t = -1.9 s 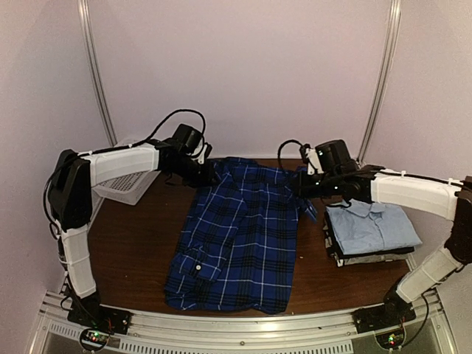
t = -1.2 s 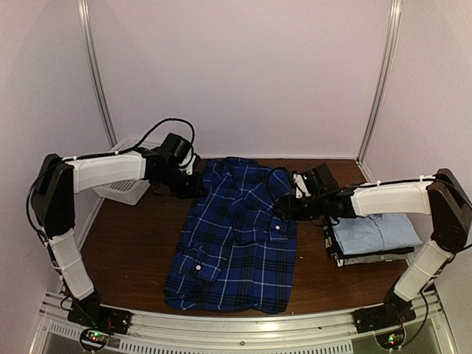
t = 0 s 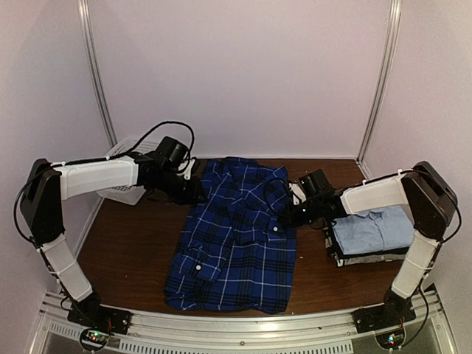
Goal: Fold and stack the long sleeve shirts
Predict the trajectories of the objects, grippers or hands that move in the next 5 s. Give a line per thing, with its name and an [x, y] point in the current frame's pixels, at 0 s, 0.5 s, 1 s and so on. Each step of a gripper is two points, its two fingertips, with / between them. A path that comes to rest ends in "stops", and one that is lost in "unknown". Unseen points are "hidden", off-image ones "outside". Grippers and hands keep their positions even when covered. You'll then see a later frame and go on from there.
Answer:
blue plaid long sleeve shirt: [236, 239] [236, 239] [236, 239] [236, 239] [236, 239] [236, 239] [236, 239] [237, 237] [246, 238] stops
robot's left gripper: [201, 201]/[207, 201] [206, 217]/[214, 216] [215, 233]/[225, 231] [221, 235]/[229, 233] [221, 232]/[221, 232] [206, 207]/[207, 207] [190, 210]/[190, 210] [193, 231]/[194, 231] [203, 240]/[203, 240] [208, 222]/[208, 222] [212, 205]/[213, 205]
robot's right gripper: [278, 220]/[278, 220] [238, 214]/[238, 214] [220, 220]/[220, 220] [214, 221]/[214, 221] [215, 214]/[222, 217] [269, 204]/[281, 208] [281, 226]/[296, 228] [286, 220]/[293, 220] [285, 210]/[292, 210] [293, 233]/[306, 232] [304, 271]/[316, 270]

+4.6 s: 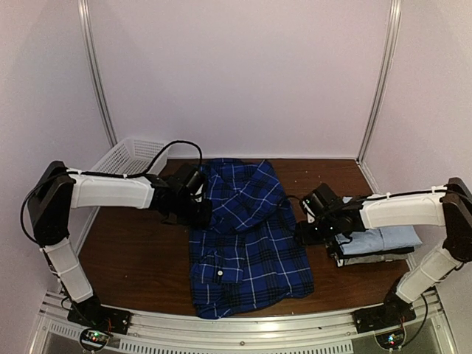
blue plaid long sleeve shirt: [247, 238] [246, 237] [245, 236] [242, 234] [231, 228] [224, 225] stops
robot's left gripper: [208, 220]/[209, 219] [212, 202]/[213, 202] [213, 177]/[213, 177] [209, 131]/[209, 131] [173, 110]/[174, 110] [146, 111]/[146, 111] [140, 112]/[140, 112] [136, 113]/[136, 113] [139, 116]/[139, 116] [142, 118]/[142, 118] [143, 120]/[143, 120]
robot's right gripper: [294, 238]/[308, 237] [305, 275]/[316, 274] [303, 280]/[306, 279] [311, 270]/[311, 270] [291, 272]/[291, 272] [265, 275]/[265, 275] [247, 287]/[247, 286] [242, 277]/[253, 274] [237, 296]/[251, 289] [244, 293]/[252, 289] [244, 289]/[244, 289]

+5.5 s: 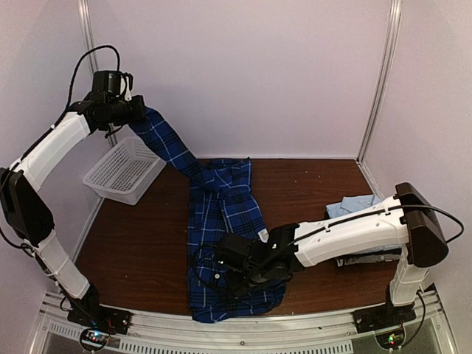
blue plaid long sleeve shirt: [221, 227] [223, 229] [227, 232] [231, 228] [230, 230] [233, 231] [233, 232] [233, 232] [240, 232] [242, 238] [243, 240]
robot's left gripper: [143, 111]/[143, 111] [157, 129]/[157, 129] [176, 128]/[176, 128] [214, 89]/[214, 89] [202, 112]/[203, 111] [204, 112]/[204, 112] [204, 122]/[204, 122] [204, 122]/[204, 122] [201, 134]/[201, 134] [216, 167]/[216, 167] [254, 204]/[254, 204]
robot's right gripper: [235, 284]/[235, 284] [238, 285]/[247, 281] [257, 232]/[269, 233] [266, 199]/[279, 202] [261, 221]/[273, 223] [272, 236]/[272, 236] [264, 206]/[273, 209] [236, 198]/[241, 200] [264, 186]/[268, 189] [265, 182]/[271, 186] [276, 167]/[284, 171]

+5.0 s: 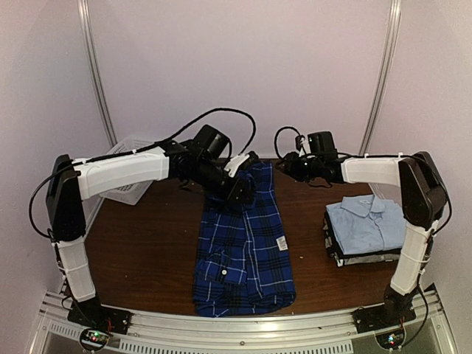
robot's left gripper: [252, 202]/[252, 202] [262, 209]/[263, 209] [249, 206]/[260, 213] [205, 206]/[216, 206] [209, 203]/[219, 202] [209, 206]/[219, 204] [211, 213]/[219, 212] [211, 211]/[218, 210] [213, 213]/[218, 212] [214, 208]/[214, 208] [211, 207]/[211, 207]
robot's right gripper: [276, 166]/[283, 170] [282, 181]/[291, 184] [289, 189]/[300, 193] [275, 224]/[283, 223] [276, 240]/[284, 238] [282, 242]/[282, 242] [284, 211]/[284, 211] [272, 171]/[272, 171] [269, 173]/[269, 173] [295, 197]/[295, 197] [303, 234]/[303, 234]

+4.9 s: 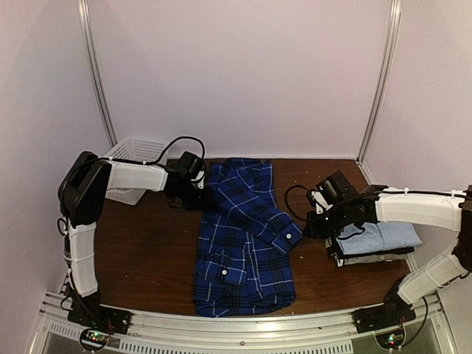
robot's left gripper: [211, 207]/[211, 207] [210, 202]/[210, 202] [211, 204]/[211, 204] [201, 202]/[209, 202] [221, 196]/[227, 196] [230, 198]/[236, 197] [226, 192]/[232, 191] [230, 180]/[236, 180] [239, 185]/[244, 184] [239, 184]/[244, 182] [227, 175]/[233, 174]
robot's right gripper: [304, 233]/[304, 233] [288, 245]/[288, 245] [279, 269]/[279, 269] [280, 273]/[280, 273] [281, 275]/[283, 275] [271, 262]/[283, 261] [249, 240]/[255, 240] [246, 254]/[253, 254] [244, 235]/[254, 236] [246, 243]/[256, 243] [244, 247]/[254, 247]

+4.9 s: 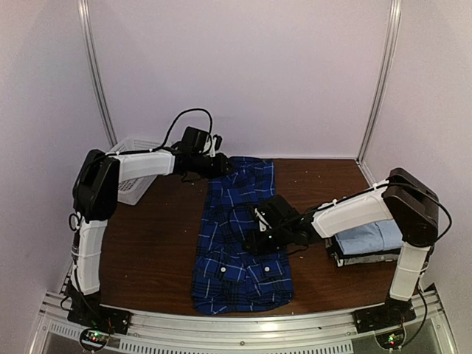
robot's left gripper: [229, 172]/[235, 170] [221, 204]/[227, 202] [220, 207]/[226, 206] [221, 202]/[228, 200] [203, 201]/[210, 199] [187, 249]/[195, 248] [188, 268]/[195, 266] [194, 270]/[201, 269] [197, 274]/[202, 273] [200, 275]/[200, 275] [203, 270]/[203, 270]
robot's right gripper: [243, 247]/[253, 247] [245, 225]/[255, 225] [250, 239]/[257, 239] [252, 234]/[262, 233] [267, 232]/[278, 232] [282, 262]/[294, 263] [280, 270]/[292, 273] [278, 271]/[288, 274] [281, 274]/[286, 276] [281, 273]/[281, 274] [279, 267]/[279, 267]

